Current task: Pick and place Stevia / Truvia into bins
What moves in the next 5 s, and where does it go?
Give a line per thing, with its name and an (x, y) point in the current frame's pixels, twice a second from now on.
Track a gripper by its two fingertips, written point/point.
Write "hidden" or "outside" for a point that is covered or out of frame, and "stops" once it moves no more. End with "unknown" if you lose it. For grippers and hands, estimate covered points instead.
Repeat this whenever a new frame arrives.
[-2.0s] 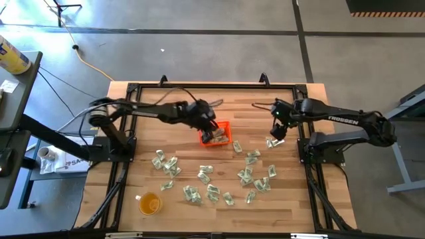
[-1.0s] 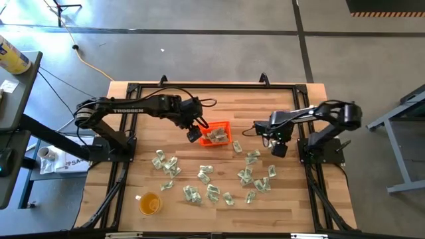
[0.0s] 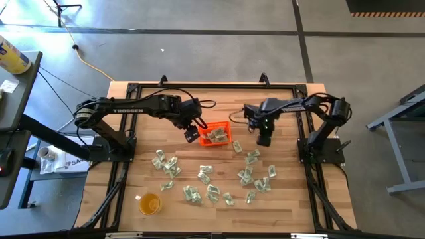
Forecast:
green sweetener packet: (160, 155) (160, 155) (160, 155) (160, 155) (168, 145) (181, 129) (199, 111) (211, 129) (214, 133) stops
robot's left gripper: (189, 124)/(195, 133) (178, 120)/(184, 129) (166, 131)/(173, 140) (152, 150)/(161, 152) (152, 151)/(160, 155) (170, 135)/(171, 135) (199, 110)/(200, 110) (208, 128)/(212, 132) (185, 126)/(191, 137) stops
robot's right gripper: (267, 136)/(267, 136) (227, 123)/(228, 123) (222, 131)/(224, 126) (223, 121)/(226, 113) (226, 116)/(229, 108) (234, 109)/(238, 102) (252, 98)/(258, 90) (266, 123)/(272, 117) (266, 141)/(269, 134) (267, 144)/(269, 137) (244, 132)/(244, 132)

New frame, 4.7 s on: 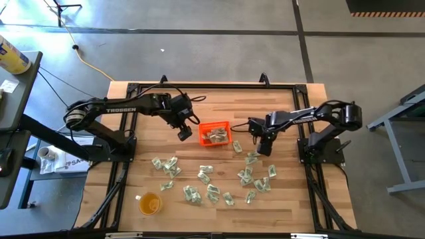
robot's left gripper: (185, 126)/(191, 135) (187, 125)/(193, 134) (190, 123)/(196, 133) (193, 122)/(199, 131) (175, 129)/(183, 140) (151, 149)/(163, 155) (144, 161)/(158, 162) (145, 164)/(159, 163) (150, 160)/(164, 158) (153, 163)/(163, 162) (163, 150)/(164, 150)
robot's right gripper: (264, 142)/(265, 140) (230, 126)/(231, 126) (223, 130)/(225, 126) (238, 130)/(241, 122) (243, 133)/(246, 126) (240, 132)/(243, 125) (238, 130)/(241, 123) (237, 130)/(240, 123) (237, 130)/(240, 122) (237, 129)/(240, 122) (240, 129)/(244, 122)

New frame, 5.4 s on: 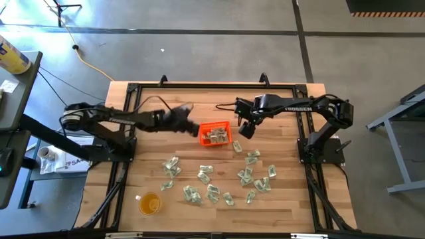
green sweetener packet: (254, 154) (254, 154) (254, 154) (254, 154) hidden hidden hidden (215, 135) stops
robot's left gripper: (199, 125)/(200, 125) (211, 131)/(211, 132) (212, 127)/(216, 131) (181, 130)/(188, 138) (179, 134)/(185, 143) (177, 134)/(183, 143) (171, 138)/(178, 147) (160, 149)/(167, 157) (163, 151)/(170, 159) (165, 157)/(171, 164) (174, 148)/(175, 149)
robot's right gripper: (248, 127)/(253, 119) (247, 125)/(252, 118) (246, 129)/(251, 122) (260, 156)/(259, 147) (251, 157)/(251, 148) (255, 155)/(255, 154) (225, 128)/(226, 128) (215, 135)/(216, 131) (230, 138)/(233, 129) (233, 134)/(236, 125) (234, 131)/(237, 121)

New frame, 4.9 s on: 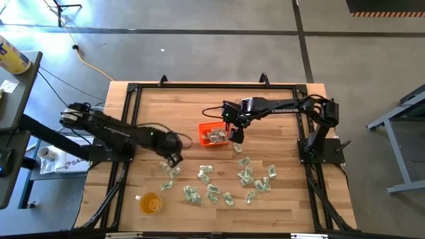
green sweetener packet: hidden (185, 149) hidden hidden hidden hidden (224, 135) stops
robot's left gripper: (172, 152)/(172, 152) (191, 131)/(191, 131) (185, 141)/(188, 148) (181, 147)/(186, 156) (185, 148)/(187, 152) (202, 128)/(202, 128) (219, 131)/(219, 131) (199, 128)/(203, 137) (180, 135)/(184, 145) (181, 136)/(184, 146) (180, 131)/(184, 140)
robot's right gripper: (234, 133)/(237, 123) (244, 113)/(249, 104) (250, 116)/(255, 106) (248, 117)/(253, 107) (248, 117)/(253, 107) (248, 116)/(253, 107) (250, 117)/(255, 108) (254, 133)/(256, 122) (270, 166)/(274, 157) (266, 173)/(275, 170) (273, 167)/(278, 165)

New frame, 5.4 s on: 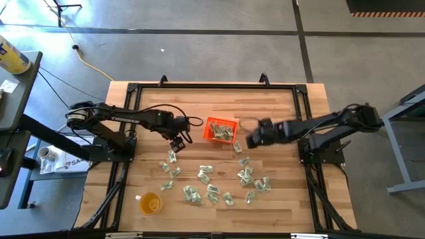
green sweetener packet: (172, 156) (172, 156) (172, 156) hidden hidden hidden hidden hidden hidden (225, 132) (225, 132)
robot's left gripper: (173, 133)/(179, 142) (165, 134)/(172, 140) (161, 148)/(169, 153) (163, 154)/(171, 158) (182, 125)/(183, 126) (168, 131)/(169, 139) (173, 134)/(171, 145) (168, 134)/(168, 135) (220, 121)/(220, 122) (208, 124)/(209, 132) (172, 116)/(177, 124)
robot's right gripper: (255, 139)/(256, 139) (225, 129)/(227, 127) (235, 127)/(242, 119) (243, 122)/(251, 113) (248, 116)/(257, 107) (254, 113)/(263, 105) (252, 114)/(261, 106) (253, 113)/(262, 105) (265, 117)/(274, 108) (260, 132)/(267, 122) (252, 165)/(250, 153)

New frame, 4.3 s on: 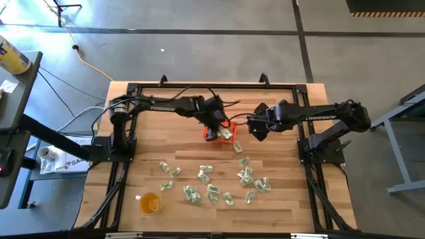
green sweetener packet: (244, 161) (244, 161) (244, 161) (242, 157) (233, 141) (217, 137) stops
green sweetener packet: (165, 167) (165, 167) (165, 167) (165, 167) (165, 167) (165, 167) (165, 167) (165, 167) (165, 167) (177, 159) (207, 138)
robot's left gripper: (218, 126)/(219, 131) (185, 117)/(188, 126) (161, 121)/(167, 128) (161, 121)/(167, 127) (161, 121)/(167, 127) (160, 131)/(166, 136) (161, 152)/(166, 158) (163, 161)/(163, 173) (164, 162)/(162, 172) (175, 142)/(175, 144) (218, 121)/(218, 121)
robot's right gripper: (264, 123)/(273, 114) (258, 153)/(260, 142) (250, 166)/(248, 154) (248, 164)/(248, 159) (234, 123)/(235, 123) (222, 140)/(223, 136) (231, 116)/(236, 108) (240, 120)/(244, 112) (241, 121)/(244, 113) (243, 122)/(247, 115) (261, 118)/(265, 113)

